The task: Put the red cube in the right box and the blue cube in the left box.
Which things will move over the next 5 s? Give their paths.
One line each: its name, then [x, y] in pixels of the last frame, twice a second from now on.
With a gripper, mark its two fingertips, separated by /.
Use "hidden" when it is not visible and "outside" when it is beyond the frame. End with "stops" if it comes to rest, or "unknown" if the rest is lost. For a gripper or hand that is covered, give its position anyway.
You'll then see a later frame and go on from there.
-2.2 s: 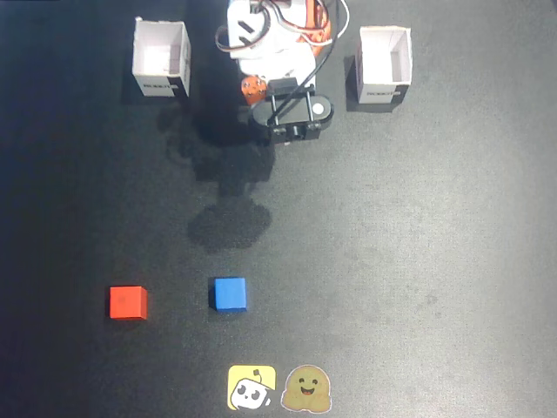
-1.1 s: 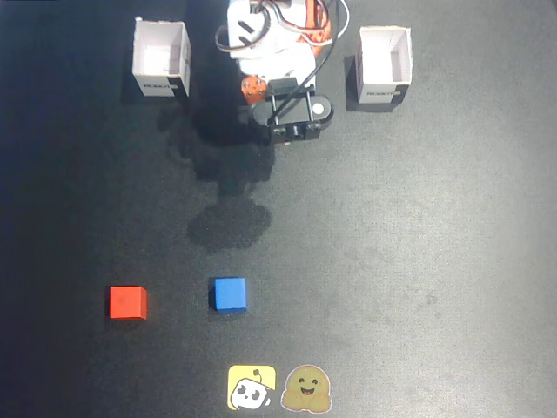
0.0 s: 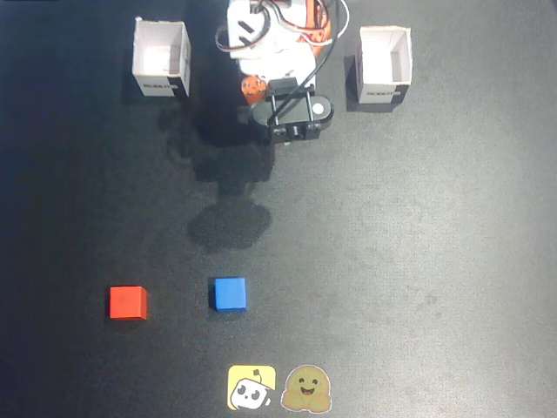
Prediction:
gripper: [281, 142]/[281, 142] [280, 142]/[280, 142] [276, 148]/[276, 148] [241, 180]/[241, 180] [205, 206]/[203, 205] [160, 234]/[148, 231] [148, 252]/[123, 245] [143, 263]/[108, 255] [141, 274]/[106, 266] [148, 284]/[108, 279] [146, 301]/[105, 299]

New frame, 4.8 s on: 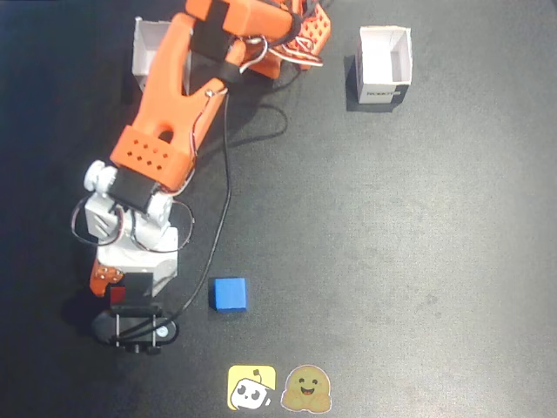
red cube: [128, 302] [128, 302] [135, 302] [132, 298] [122, 271] [126, 213] [115, 159] [106, 120] [118, 84] [132, 53] [144, 40]
gripper: [146, 296]/[105, 294] [149, 305]/[108, 304] [156, 303]/[128, 303] [151, 303]/[124, 303] [143, 273]/[115, 271] [151, 221]/[123, 218] [138, 171]/[111, 162] [125, 126]/[102, 111] [141, 91]/[123, 71] [151, 68]/[139, 46] [159, 57]/[152, 34]

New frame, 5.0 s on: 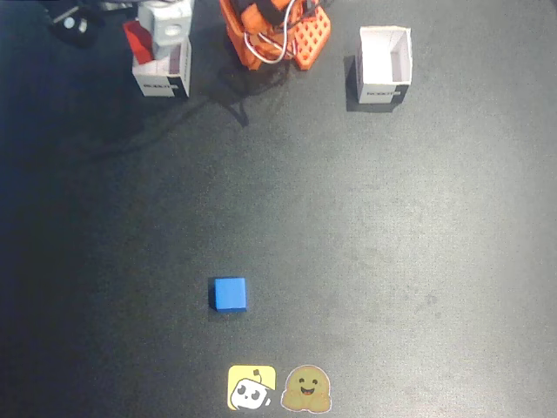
red cube: [144, 40] [162, 59] [164, 55] stops
gripper: [159, 57]/[152, 34] [161, 53]/[154, 25] [153, 56]/[147, 40] [166, 106]/[156, 96] [219, 144]/[213, 141] [244, 145]/[244, 145] [251, 166]/[246, 166] [243, 209]/[233, 208] [253, 250]/[227, 249] [251, 265]/[214, 264] [249, 283]/[211, 280]

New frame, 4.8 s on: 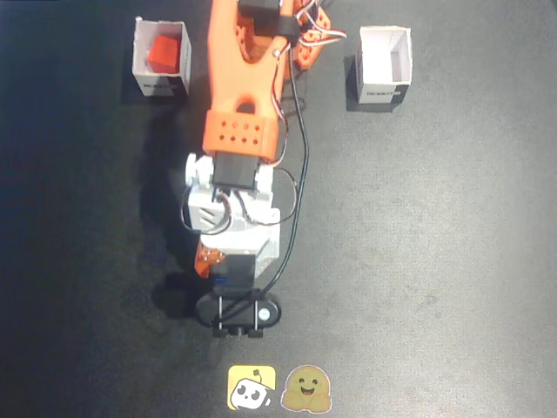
blue cube: [231, 294] [231, 294] [232, 294] [233, 295] [228, 294] [262, 243] [297, 192] [361, 153] [389, 115] [393, 79] [395, 50]
gripper: [250, 276]/[211, 274] [253, 288]/[215, 286] [254, 286]/[219, 284] [252, 296]/[219, 294] [247, 295]/[223, 293] [259, 263]/[234, 262] [308, 201]/[282, 200] [375, 151]/[350, 158] [401, 106]/[379, 117] [413, 61]/[394, 76] [393, 43]/[375, 60]

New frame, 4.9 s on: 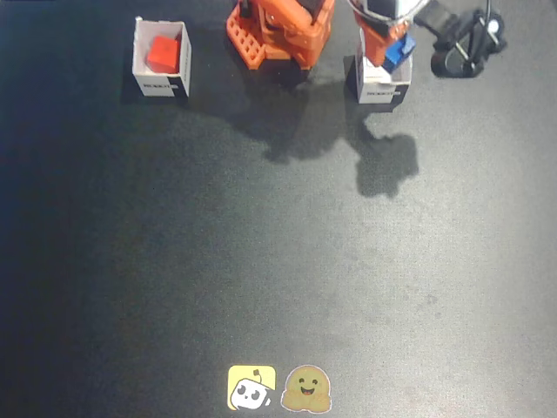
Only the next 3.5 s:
blue cube: [395, 50] [395, 49] [384, 61] [384, 67] stops
gripper: [396, 44]/[378, 60] [395, 42]/[377, 58] [401, 43]/[382, 62] [402, 44]/[391, 55] [396, 79]/[392, 81] [350, 128]/[347, 129] [289, 133]/[287, 133] [285, 147]/[282, 147]

